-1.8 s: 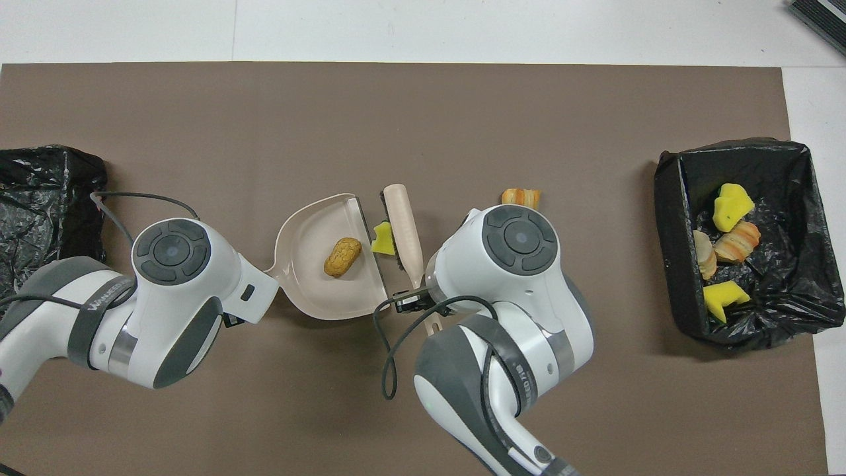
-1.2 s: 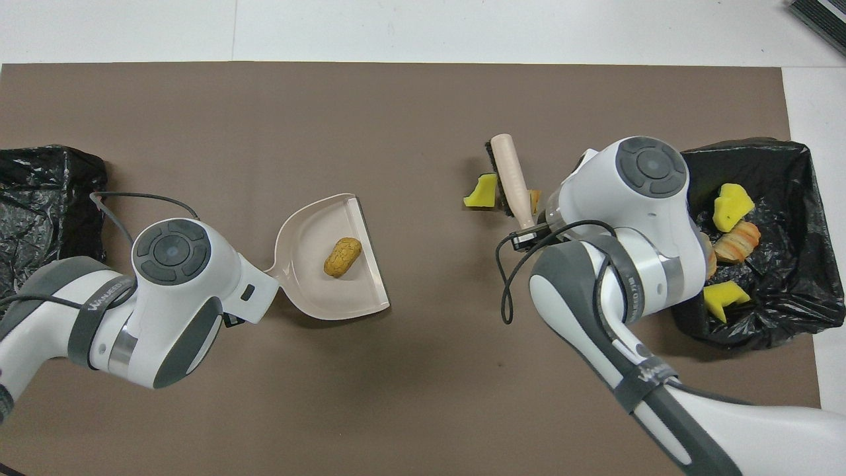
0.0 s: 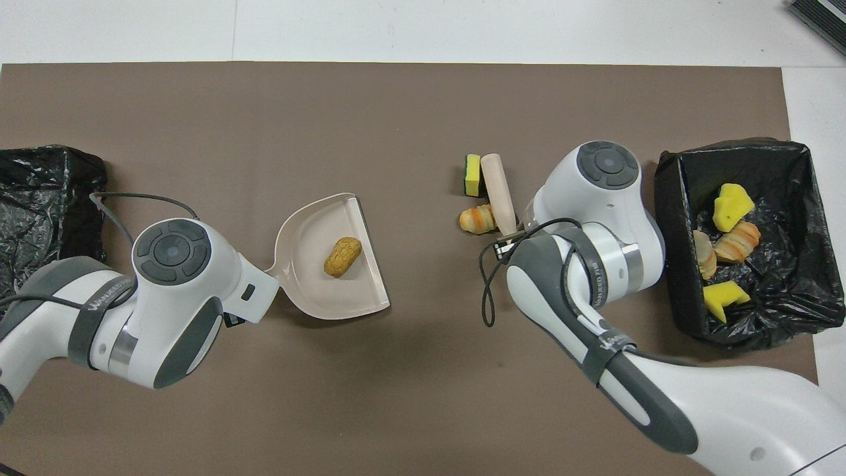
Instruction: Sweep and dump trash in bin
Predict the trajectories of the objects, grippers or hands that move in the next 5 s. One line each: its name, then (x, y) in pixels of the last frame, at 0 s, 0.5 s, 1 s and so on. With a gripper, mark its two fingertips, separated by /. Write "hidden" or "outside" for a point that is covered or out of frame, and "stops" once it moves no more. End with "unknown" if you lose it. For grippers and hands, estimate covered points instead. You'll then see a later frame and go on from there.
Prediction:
beige dustpan: (321, 259) (321, 259) (321, 259) (320, 258) (319, 256) (300, 239) (235, 206) (105, 170) (0, 192) hidden hidden
beige hand brush: (508, 222) (415, 260) (371, 296) (356, 312) (348, 325) (364, 338) (400, 367) (395, 409) stops
brown nugget: (342, 257) (342, 257) (317, 272) (309, 270) (304, 264) (286, 250) (221, 220) (102, 189) hidden hidden hidden
yellow-green sponge piece: (473, 175) (386, 209) (345, 241) (338, 246) (337, 247) (318, 231) (252, 196) (121, 156) (7, 188) hidden hidden
orange-striped bread piece: (478, 219) (387, 257) (342, 292) (334, 290) (333, 282) (320, 265) (263, 231) (146, 193) (21, 227) hidden hidden
robot's left gripper: (235, 293)/(230, 277) (235, 293)/(230, 277) (235, 293)/(230, 277) (235, 294)/(229, 278) (234, 294)/(229, 278) (230, 287)/(223, 272) (153, 269)/(142, 255) (23, 257)/(7, 244) outside outside outside
robot's right gripper: (520, 258)/(508, 261) (430, 299)/(417, 301) (383, 341)/(370, 343) (360, 362)/(346, 364) (363, 376)/(347, 379) (383, 379)/(367, 382) (414, 417)/(398, 419) (402, 458)/(387, 458) (402, 460)/(388, 461) (403, 451)/(388, 452) (418, 403)/(375, 400)

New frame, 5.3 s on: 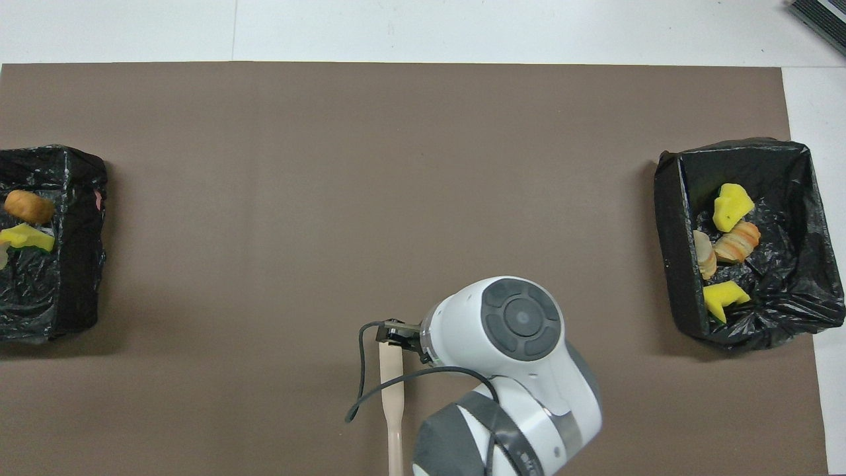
beige dustpan: hidden hidden (0, 198) (3, 157) (85, 180) (195, 192) (331, 201) (389, 210) (395, 218) stops
brown nugget: (28, 206) (36, 176) (37, 178) (37, 178) (37, 178) hidden (37, 178) stops
yellow-green sponge piece: (26, 239) (4, 225) (7, 221) (7, 221) hidden hidden (7, 221) stops
robot's left gripper: outside outside outside outside outside (154, 287)/(133, 281) (344, 277)/(327, 276) (384, 285)/(367, 284) (396, 294)/(379, 293) (397, 296)/(380, 296) (380, 268)/(328, 271)
robot's right gripper: (447, 353)/(394, 340) (570, 297)/(509, 282) (708, 266)/(639, 245) (737, 257)/(666, 238) (767, 247)/(691, 233) (781, 227)/(705, 216) (783, 225)/(706, 214) stops

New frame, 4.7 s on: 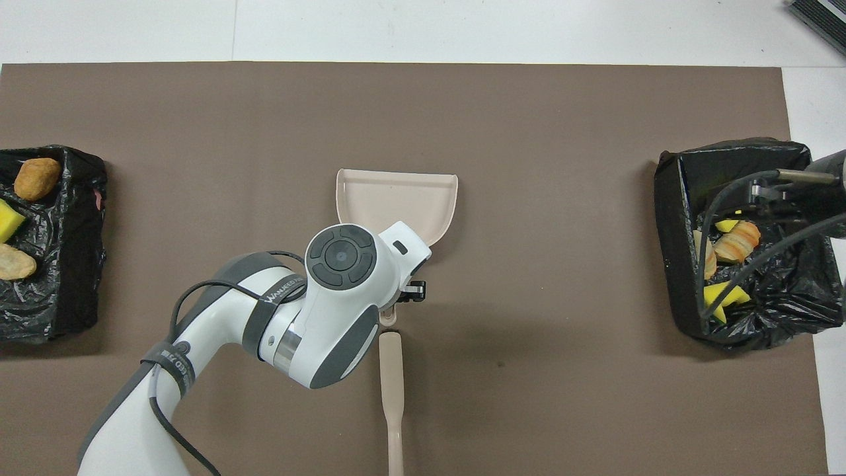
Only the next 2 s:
robot's left gripper: (402, 293)/(370, 292) (347, 249)/(294, 254) (224, 245)/(163, 245) (131, 236)/(58, 238) (83, 235)/(0, 239)

